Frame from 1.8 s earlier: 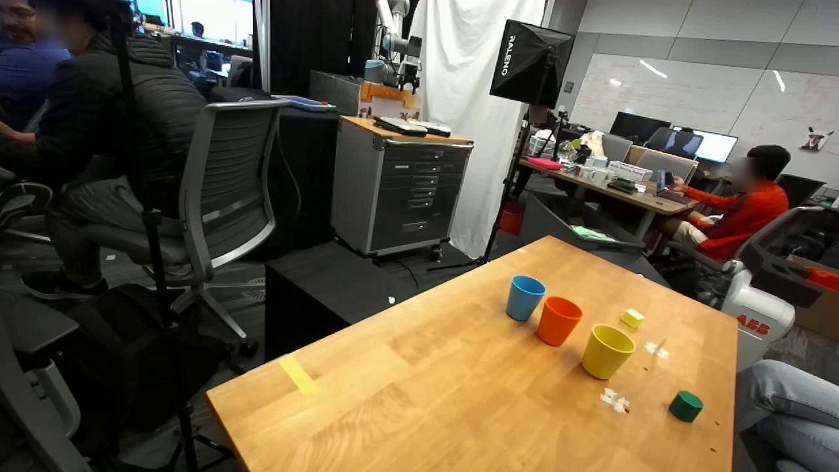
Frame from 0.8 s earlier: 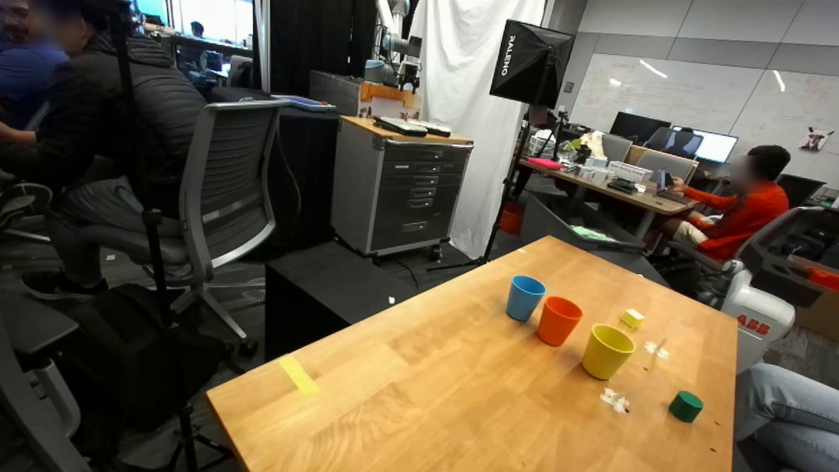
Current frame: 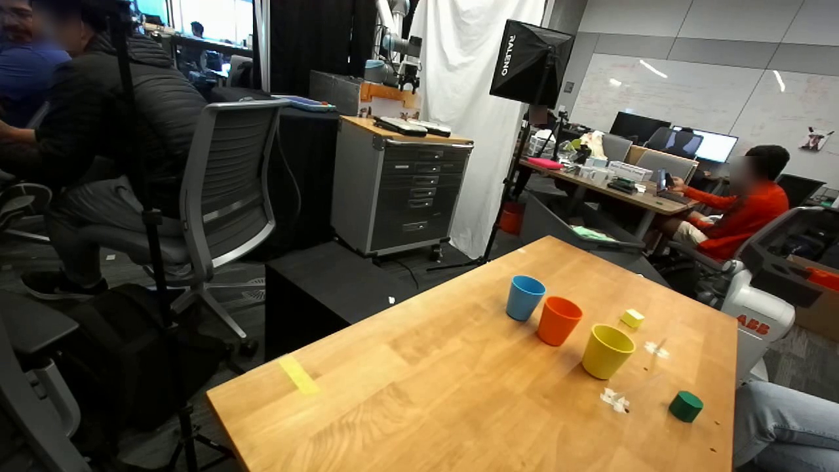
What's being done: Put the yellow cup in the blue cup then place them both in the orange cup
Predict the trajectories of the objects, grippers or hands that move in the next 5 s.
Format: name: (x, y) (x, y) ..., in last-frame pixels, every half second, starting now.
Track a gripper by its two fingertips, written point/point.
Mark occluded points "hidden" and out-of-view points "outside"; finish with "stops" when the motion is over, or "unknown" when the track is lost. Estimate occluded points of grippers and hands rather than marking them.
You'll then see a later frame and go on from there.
gripper: outside outside (827, 217)/(782, 187) (784, 246)/(740, 217) (743, 265)/(701, 240) (708, 293)/(668, 275) (683, 311)/(646, 297) (662, 333)/(626, 321) (659, 334)/(623, 322) (655, 349)/(619, 338) (641, 353)/(618, 346)

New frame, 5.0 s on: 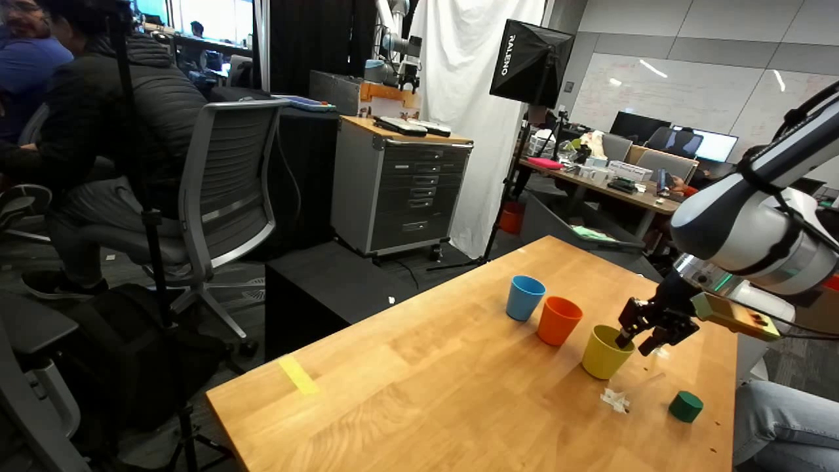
yellow cup: (607, 351) (608, 349) (608, 350) (613, 346) (630, 340) (649, 286) (643, 227) (621, 193) (604, 185) (588, 181) (567, 200)
gripper: (641, 353)/(618, 346) (625, 351)/(623, 351) (624, 354)/(621, 353) (627, 351)/(624, 351) (643, 347)/(641, 346) (663, 292)/(661, 291) (660, 231)/(658, 230) (635, 202)/(633, 201) (626, 180)/(624, 179) (611, 176)/(609, 175) (581, 208)/(579, 207)

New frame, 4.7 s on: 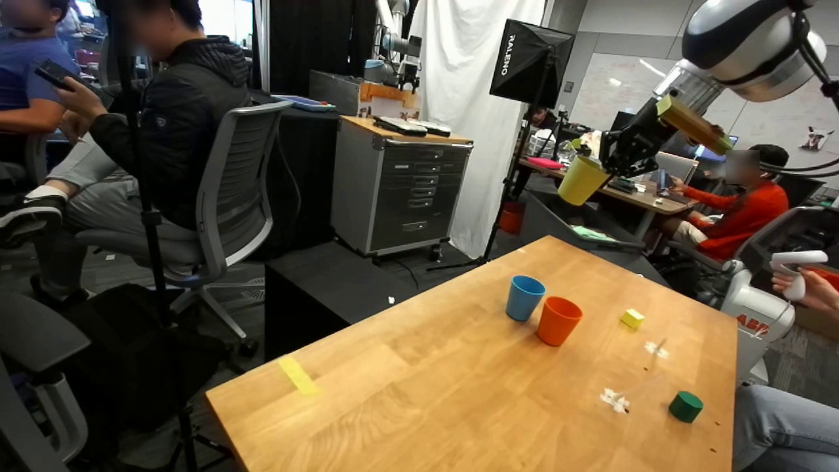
yellow cup: (583, 180) (559, 209) (553, 225) (548, 249) (543, 262) (539, 268) (538, 271) (537, 273) (535, 278) (527, 291) (527, 291)
gripper: (598, 187)/(597, 186) (576, 214)/(574, 213) (569, 228)/(567, 227) (564, 250)/(562, 250) (557, 263)/(555, 263) (553, 270)/(550, 270) (550, 273)/(548, 273) (550, 274)/(548, 274) (550, 276)/(548, 276) (558, 278)/(541, 275) (568, 274)/(535, 269)

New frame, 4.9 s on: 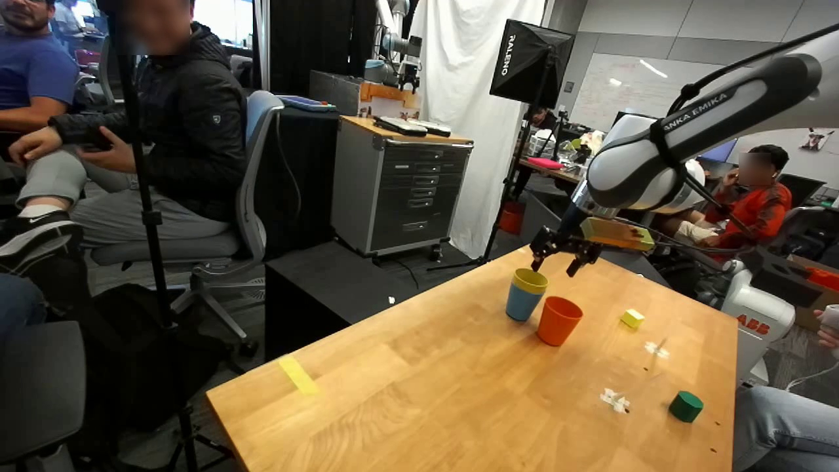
gripper: (568, 275)/(535, 270) (570, 268)/(537, 263) (571, 271)/(539, 265) (570, 278)/(537, 273) (571, 287)/(538, 282) (562, 288)/(540, 285) (550, 288)/(546, 287) (546, 285)/(543, 285) (551, 287)/(539, 286) stops

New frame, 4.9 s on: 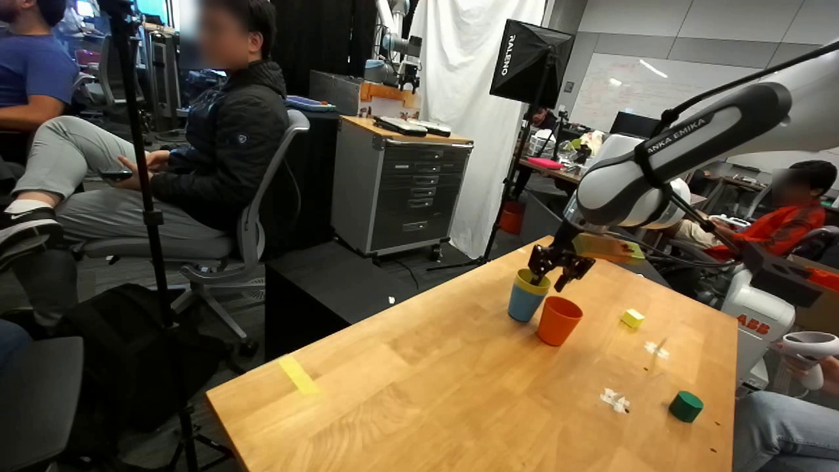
yellow cup: (528, 291) (528, 291) (528, 291) (538, 284) (556, 255) (579, 232) (595, 240) (605, 256) (595, 274) (585, 274) (579, 273)
blue cup: (527, 299) (526, 299) (527, 298) (535, 291) (552, 261) (575, 240) (591, 248) (602, 264) (593, 281) (581, 281) (575, 281)
gripper: (557, 290)/(533, 287) (544, 291)/(540, 291) (542, 291)/(540, 291) (553, 284)/(550, 284) (570, 258)/(567, 257) (596, 233)/(593, 232) (615, 238)/(613, 237) (625, 261)/(622, 260) (612, 275)/(609, 274) (591, 275)/(588, 274) (594, 274)/(592, 274)

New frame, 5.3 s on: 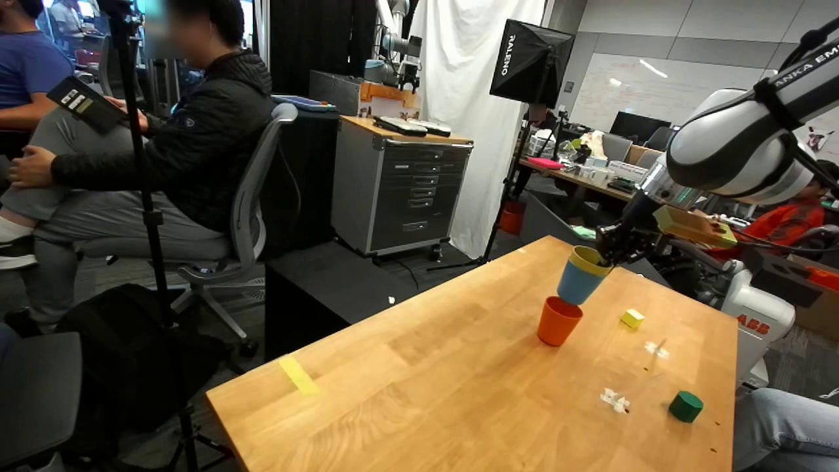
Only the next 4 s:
yellow cup: (585, 271) (583, 281) (580, 288) (576, 294) (571, 297) (566, 299) stops
blue cup: (581, 278) (579, 288) (576, 294) (572, 300) (567, 303) (562, 305) stops
gripper: (601, 274)/(598, 273) (600, 282)/(597, 282) (599, 291)/(596, 290) (593, 294)/(590, 294) (581, 297)/(578, 297) (576, 301)/(573, 300) (583, 299)/(564, 295) (591, 279)/(559, 274) (614, 276)/(590, 278)

